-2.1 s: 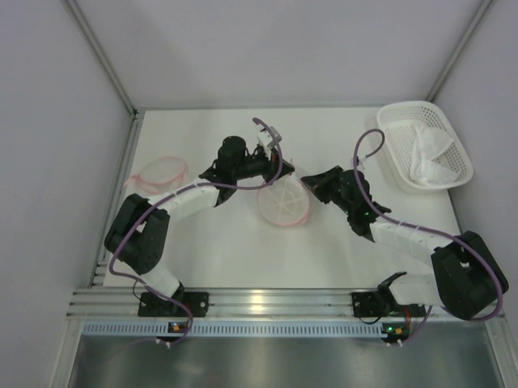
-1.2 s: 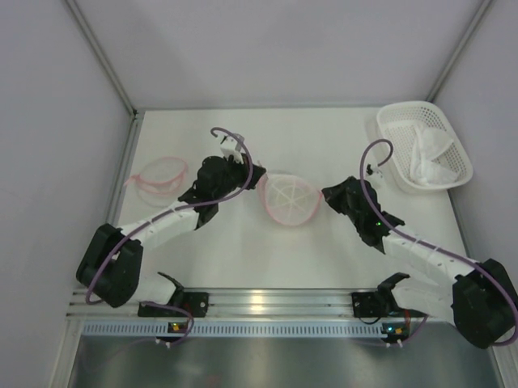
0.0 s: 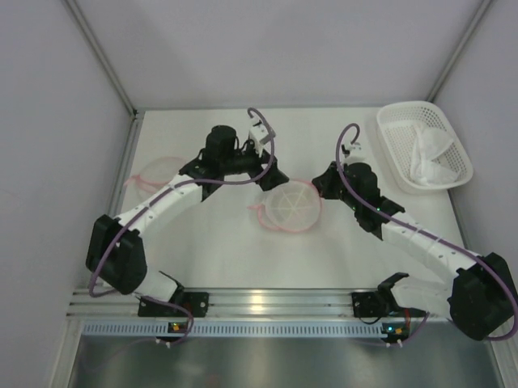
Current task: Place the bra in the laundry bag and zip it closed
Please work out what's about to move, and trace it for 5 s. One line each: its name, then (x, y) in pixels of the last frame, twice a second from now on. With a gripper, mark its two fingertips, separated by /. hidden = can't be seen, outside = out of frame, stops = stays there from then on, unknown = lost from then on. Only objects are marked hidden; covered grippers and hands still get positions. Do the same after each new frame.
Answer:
round mesh laundry bag with pink zipper: (289, 206) (289, 203) (289, 194) (290, 192) (305, 197) (331, 214) (325, 212) (327, 206) (328, 207) (318, 206) (306, 200)
robot's left gripper: (275, 160)/(289, 179) (292, 173)/(300, 188) (301, 187)/(301, 187) (292, 178)/(292, 178) (275, 180)/(283, 189) (290, 164)/(299, 180) (316, 187)/(323, 201) (320, 180)/(333, 191) (336, 190)/(336, 190) (320, 194)/(320, 194) (293, 184)/(293, 184)
robot's right gripper: (314, 179)/(314, 179) (311, 180)/(311, 180) (312, 178)/(312, 178) (323, 173)/(323, 173) (329, 179)/(329, 179) (327, 181)/(327, 181) (330, 177)/(330, 177) (335, 171)/(335, 171) (337, 172)/(337, 172) (344, 172)/(344, 172) (340, 182)/(340, 182)

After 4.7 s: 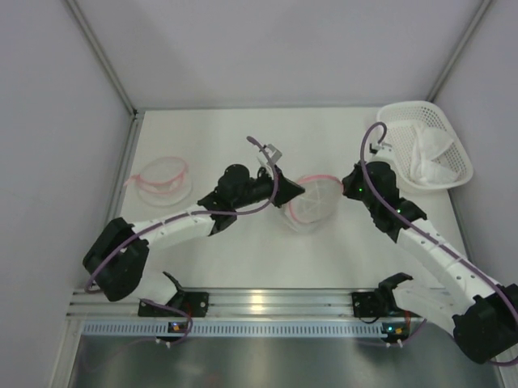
round mesh laundry bag with pink zipper: (312, 204) (301, 197) (297, 196) (307, 203) (311, 206) (316, 206) (319, 201) (315, 196) (279, 124) (253, 119) (244, 121)
robot's left gripper: (304, 189)/(304, 189) (288, 181)/(288, 182) (277, 177)/(277, 177) (276, 178)/(289, 186) (293, 160)/(302, 180) (319, 178)/(322, 199) (323, 193)/(323, 193) (318, 188)/(318, 188) (284, 102)/(285, 102) (243, 107)/(244, 105) (193, 100)/(210, 84)
robot's right gripper: (345, 179)/(345, 179) (337, 181)/(337, 181) (332, 181)/(332, 181) (337, 182)/(337, 182) (334, 184)/(334, 184) (334, 177)/(334, 177) (342, 179)/(342, 179) (339, 179)/(362, 183) (356, 162)/(386, 170) (355, 167)/(385, 175) (356, 158)/(386, 167)

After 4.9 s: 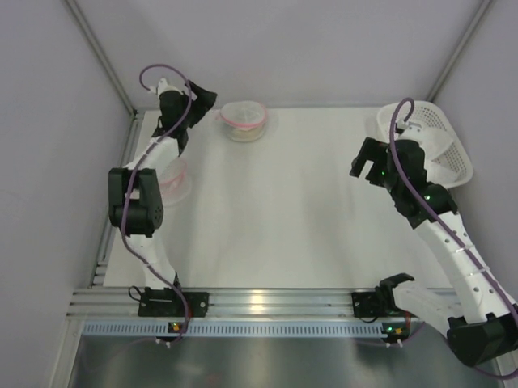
pink-trimmed mesh laundry bag with flap lid: (163, 180) (163, 180) (163, 180) (163, 179) (164, 177) (164, 175) (218, 166) (269, 178) (236, 203) (220, 211) (217, 212)
robot's left gripper: (201, 109)/(216, 93) (161, 147)/(187, 135) (145, 190)/(167, 174) (155, 189)/(168, 169) (160, 191)/(170, 171) (160, 176)/(160, 176) (217, 155)/(217, 155) (263, 165)/(263, 165) (245, 190)/(245, 190) (202, 178)/(201, 155) (185, 169)/(202, 151)
robot's right gripper: (355, 161)/(385, 170) (351, 147)/(380, 155) (348, 168)/(376, 173) (349, 171)/(377, 177) (351, 171)/(380, 177) (354, 168)/(383, 175) (362, 165)/(390, 175) (378, 169)/(408, 181) (372, 172)/(401, 183) (365, 176)/(393, 186) (369, 176)/(398, 186)

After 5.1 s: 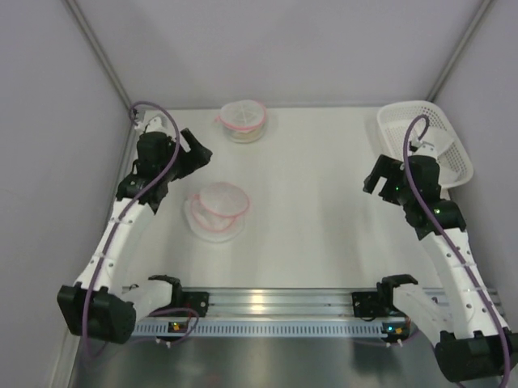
pink-trimmed mesh laundry bag with flap lid: (217, 212) (217, 212) (217, 212) (217, 212) (275, 208) (293, 222) (286, 222) (301, 241) (314, 256) (299, 221) (290, 199)
robot's left gripper: (189, 164)/(211, 153) (230, 196)/(252, 209) (243, 203)/(256, 218) (237, 210)/(241, 215) (262, 195)/(262, 195) (283, 199)/(283, 199) (281, 183)/(281, 183) (289, 208)/(300, 225) (287, 208)/(294, 214) (279, 208)/(279, 208) (267, 181)/(267, 181)

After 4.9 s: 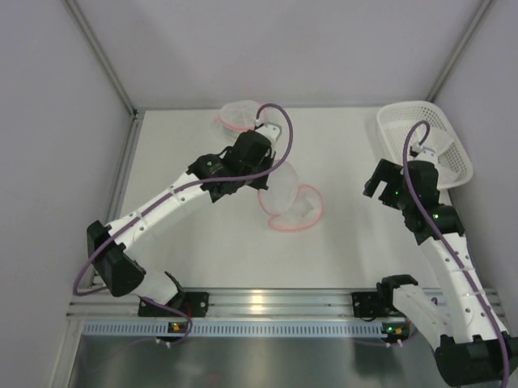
pink-trimmed mesh laundry bag with flap lid: (291, 199) (284, 203) (275, 201) (275, 201) (271, 180) (272, 190) (275, 200) (272, 198) stops
robot's left gripper: (267, 177)/(267, 177) (252, 186)/(252, 186) (238, 188)/(238, 188) (240, 187)/(240, 187) (232, 171)/(232, 171) (214, 152)/(214, 152) (227, 186)/(227, 186) (211, 180)/(230, 177) (213, 175)/(239, 174) (213, 183)/(239, 182) (212, 185)/(237, 183)
robot's right gripper: (368, 184)/(396, 194) (344, 186)/(369, 191) (304, 197)/(324, 196) (307, 193)/(314, 192) (311, 180)/(311, 180) (320, 185)/(320, 185) (321, 192)/(321, 192) (319, 162)/(341, 162) (430, 136)/(453, 151) (427, 149)/(445, 159) (435, 149)/(442, 152)

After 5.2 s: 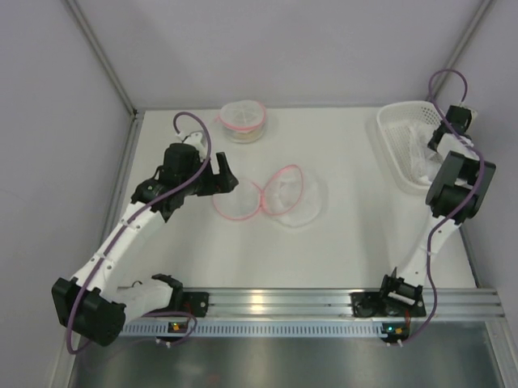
white bra: (430, 154) (422, 107) (382, 115) (359, 118) (355, 117) (322, 121) (318, 123) (311, 125) (311, 126) (310, 131) (310, 134)
robot's left gripper: (211, 184)/(237, 182) (225, 171)/(248, 171) (278, 128)/(296, 138) (297, 128)/(318, 140) (257, 99)/(281, 108) (273, 114)/(290, 135) (279, 119)/(290, 147) (286, 114)/(295, 141) (306, 118)/(307, 146) (319, 138)/(319, 138) (284, 122)/(284, 123)
robot's right gripper: (438, 148)/(438, 148) (444, 100)/(444, 100) (406, 88)/(406, 88) (381, 85)/(381, 85) (372, 80)/(372, 80) (334, 87)/(334, 87) (320, 89)/(320, 89) (313, 93)/(313, 93) (313, 95)/(313, 95) (310, 96)/(310, 96) (340, 78)/(355, 78)

